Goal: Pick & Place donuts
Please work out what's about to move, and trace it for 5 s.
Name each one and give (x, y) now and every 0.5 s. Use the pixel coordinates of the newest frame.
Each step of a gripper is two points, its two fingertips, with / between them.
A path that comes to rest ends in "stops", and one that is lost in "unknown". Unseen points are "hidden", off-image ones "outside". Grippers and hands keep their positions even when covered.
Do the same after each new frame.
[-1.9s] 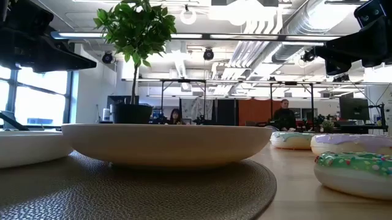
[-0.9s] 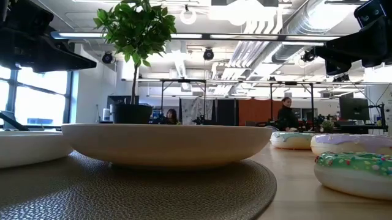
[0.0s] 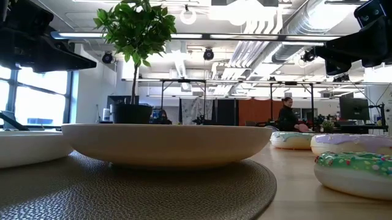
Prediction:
robot's left gripper: (96, 64)/(90, 64) (96, 64)/(90, 64) (96, 64)/(90, 64) (96, 64)/(90, 64) (96, 64)/(90, 64) (95, 62)/(89, 62) (91, 61)/(81, 59) (93, 59)/(84, 57) (92, 55)/(82, 52) (98, 22)/(98, 17) (98, 15)/(98, 10)
robot's right gripper: (325, 46)/(315, 52) (325, 46)/(315, 52) (325, 46)/(315, 52) (325, 46)/(315, 50) (321, 31)/(312, 39) (305, 26)/(303, 31) (306, 47)/(309, 51) (310, 56)/(315, 59) (299, 47)/(301, 50) (289, 80)/(290, 81) (280, 120)/(283, 120)

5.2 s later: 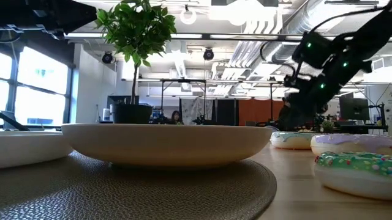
white drizzled donut: hidden hidden (235, 75) (206, 98) (176, 122) (174, 125) stops
light blue frosted donut: (295, 141) (295, 141) (295, 141) (295, 141) (295, 141) (295, 141) (295, 141) (296, 141) (288, 136) (245, 111) (211, 96)
robot's left gripper: (98, 15)/(97, 10) (98, 15)/(97, 10) (98, 15)/(97, 9) (98, 13)/(97, 8) (98, 14)/(97, 8) (98, 14)/(97, 8) (99, 15)/(97, 10) (99, 15)/(97, 10) (100, 23)/(98, 16) stops
robot's right gripper: (283, 132)/(286, 131) (283, 145)/(285, 144) (240, 80)/(240, 80) (192, 69)/(192, 69) (178, 114)/(178, 114) (187, 92)/(184, 96) (259, 97)/(260, 94) (282, 134)/(283, 131) (282, 147)/(284, 146) (197, 66)/(197, 67) (201, 93)/(201, 93)

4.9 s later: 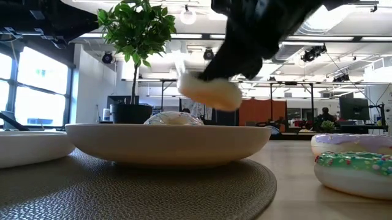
light blue frosted donut: (209, 92) (219, 111) (205, 119) (207, 121) (208, 122) (208, 122) (208, 122) (209, 124) stops
purple frosted donut: (354, 147) (354, 147) (354, 147) (354, 147) (353, 147) (343, 138) (240, 76) (185, 81) (181, 110) (173, 120) (173, 120)
beige shallow plate: (168, 145) (168, 145) (168, 145) (168, 145) (168, 145) (168, 145) (168, 145) (176, 144) (183, 144) stops
robot's left gripper: (100, 24)/(98, 17) (100, 25)/(99, 19) (100, 26)/(99, 19) (100, 33)/(99, 23) (100, 35)/(98, 24) (100, 35)/(97, 23) (100, 34)/(97, 22) (100, 38)/(97, 26) (100, 41)/(97, 29) (99, 42)/(95, 29) (97, 56)/(97, 48)
robot's right gripper: (199, 83)/(199, 83) (210, 106)/(210, 106) (207, 93)/(205, 100) (290, 77)/(285, 85) (367, 133)/(357, 132) (351, 149)/(350, 149) (210, 22)/(210, 22) (174, 74)/(174, 75) (177, 88)/(178, 92) (176, 53)/(178, 65) (223, 32)/(223, 37)

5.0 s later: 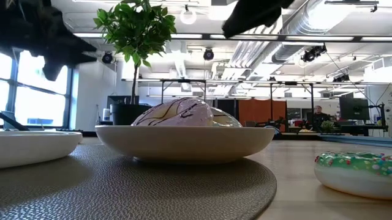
white sprinkled donut: hidden hidden hidden hidden hidden hidden hidden (80, 128) (57, 128) (34, 129) (16, 127)
robot's left gripper: (97, 56)/(97, 48) (91, 48)/(90, 45) (87, 79)/(85, 78) (91, 79)/(89, 78) (80, 99)/(82, 101) (73, 122)/(78, 127) (70, 135)/(73, 138) (86, 126)/(86, 126) (57, 106)/(56, 106) (10, 138)/(5, 138) (27, 119)/(12, 119)
robot's right gripper: (223, 32)/(223, 37) (221, 54)/(225, 54) (221, 57)/(226, 57) (221, 57)/(225, 57) (219, 55)/(224, 55) stops

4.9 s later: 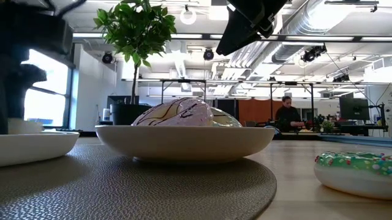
white sprinkled donut: (15, 129) (18, 121) (22, 118) (22, 114) (23, 112) (27, 111) (29, 116) (24, 139) stops
robot's left gripper: (19, 129)/(3, 130) (30, 121)/(18, 121) (33, 121)/(21, 120) (25, 111)/(9, 110) (32, 110)/(17, 108) (37, 108)/(23, 106) (41, 105)/(24, 102) (23, 108)/(2, 104) (46, 109)/(34, 106) (110, 115)/(111, 116) (152, 121)/(156, 121)
robot's right gripper: (217, 54)/(221, 55) (216, 53)/(221, 55) (143, 55)/(147, 63) (95, 64)/(101, 74) (39, 85)/(51, 95) (43, 93)/(55, 103) (48, 105)/(60, 113) (54, 114)/(65, 121) (98, 64)/(105, 71) (185, 33)/(189, 37) (212, 36)/(216, 39)

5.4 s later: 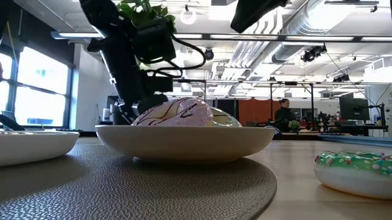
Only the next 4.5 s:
robot's left gripper: (149, 138)/(153, 141) (153, 124)/(158, 126) (148, 136)/(153, 139) (148, 136)/(151, 138) (149, 139)/(149, 139) (153, 136)/(153, 137) (146, 123)/(151, 127) (144, 130)/(149, 134) (146, 137)/(149, 140) (121, 115)/(121, 115)
robot's right gripper: (233, 32)/(237, 34) (237, 22)/(240, 25) (236, 21)/(240, 24) stops

